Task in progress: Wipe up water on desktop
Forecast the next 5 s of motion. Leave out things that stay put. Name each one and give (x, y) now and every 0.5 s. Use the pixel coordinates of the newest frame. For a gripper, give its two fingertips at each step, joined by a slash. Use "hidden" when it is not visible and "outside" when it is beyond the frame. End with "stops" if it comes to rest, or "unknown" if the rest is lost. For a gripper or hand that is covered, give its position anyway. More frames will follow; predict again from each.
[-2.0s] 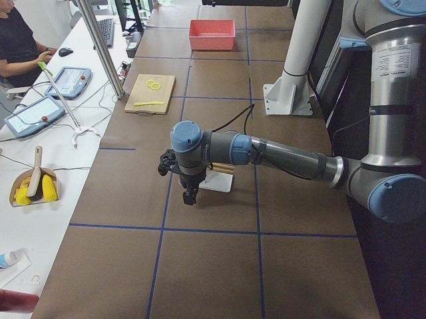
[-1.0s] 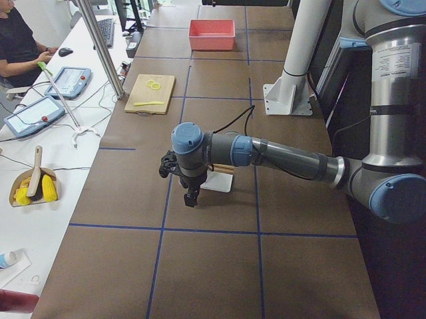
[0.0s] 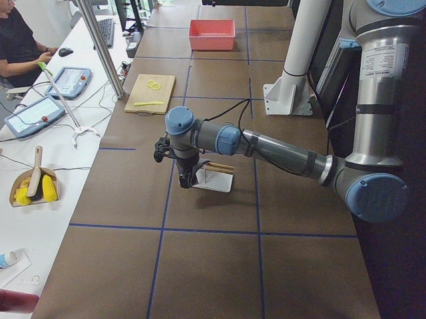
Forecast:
grey and pink cloth: (192, 171) (191, 171) (191, 171) (190, 170) (189, 169) (189, 149) (197, 118) (202, 92) (199, 85) (196, 78) (197, 75)
robot's left gripper: (189, 186)/(195, 166) (180, 170)/(186, 152) (181, 171)/(186, 155) (183, 168)/(186, 157) (184, 160)/(184, 159) (180, 138)/(180, 137) (188, 102)/(188, 101) (199, 82)/(199, 82) (197, 73)/(197, 73) (194, 70)/(194, 69) (196, 66)/(196, 66)
robot's right gripper: (215, 9)/(213, 4) (215, 9)/(213, 5) (216, 9)/(213, 5) (216, 9)/(213, 5) (216, 10)/(213, 5) (215, 10)/(213, 6) (214, 13)/(210, 9) (210, 18)/(207, 14) (205, 29)/(202, 26) (205, 39)/(202, 37) (208, 52)/(205, 50)

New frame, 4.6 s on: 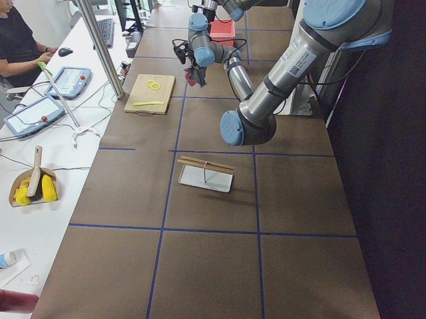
grey and pink cloth: (196, 76) (198, 75) (200, 73) (201, 71) (203, 71) (204, 70) (208, 69) hidden hidden hidden hidden
robot's left gripper: (194, 69)/(194, 68) (197, 65)/(197, 65) (200, 65)/(200, 65) (201, 64)/(201, 64) (204, 62)/(203, 62) (205, 62)/(204, 62) (205, 62)/(201, 57) (200, 72)/(193, 58) (192, 93)/(188, 77) (187, 107)/(187, 92) (183, 120)/(186, 106)
robot's right gripper: (206, 43)/(203, 41) (210, 55)/(206, 53) (214, 62)/(209, 59) (215, 64)/(210, 61) (215, 65)/(211, 63) (212, 67)/(212, 67) (213, 64)/(213, 64) (223, 62)/(223, 62) (229, 67)/(229, 67) (225, 80)/(225, 80) (221, 81)/(221, 80)

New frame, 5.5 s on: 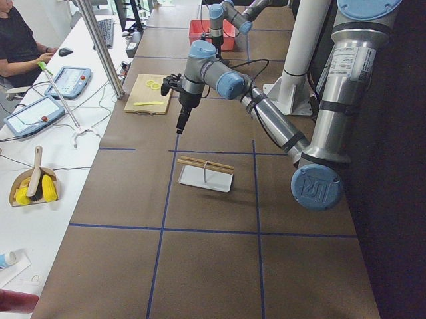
grey and pink cloth: hidden hidden hidden hidden (216, 58) (215, 43) (213, 27) (213, 29) (214, 35) stops
robot's left gripper: (179, 133)/(185, 120) (178, 138)/(184, 124) (176, 139)/(183, 126) (179, 144)/(185, 130) (178, 144)/(184, 131) (178, 146)/(184, 132) (179, 145)/(185, 131) (180, 145)/(185, 131) (183, 150)/(189, 135) (177, 185)/(186, 166) (177, 219)/(186, 197)
robot's right gripper: (220, 63)/(220, 63) (221, 66)/(221, 66) (219, 83)/(219, 82) (218, 79)/(219, 78) (216, 55)/(217, 55) (213, 22)/(214, 22) (218, 15)/(218, 15) (216, 24)/(217, 22) (215, 22)/(216, 17) (214, 10)/(215, 5) (218, 4)/outside

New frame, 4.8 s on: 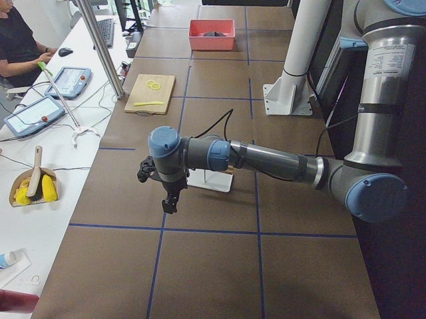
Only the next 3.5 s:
robot's left gripper: (175, 211)/(185, 189) (179, 223)/(187, 200) (183, 226)/(189, 203) (186, 229)/(192, 205) (187, 229)/(192, 205) stops

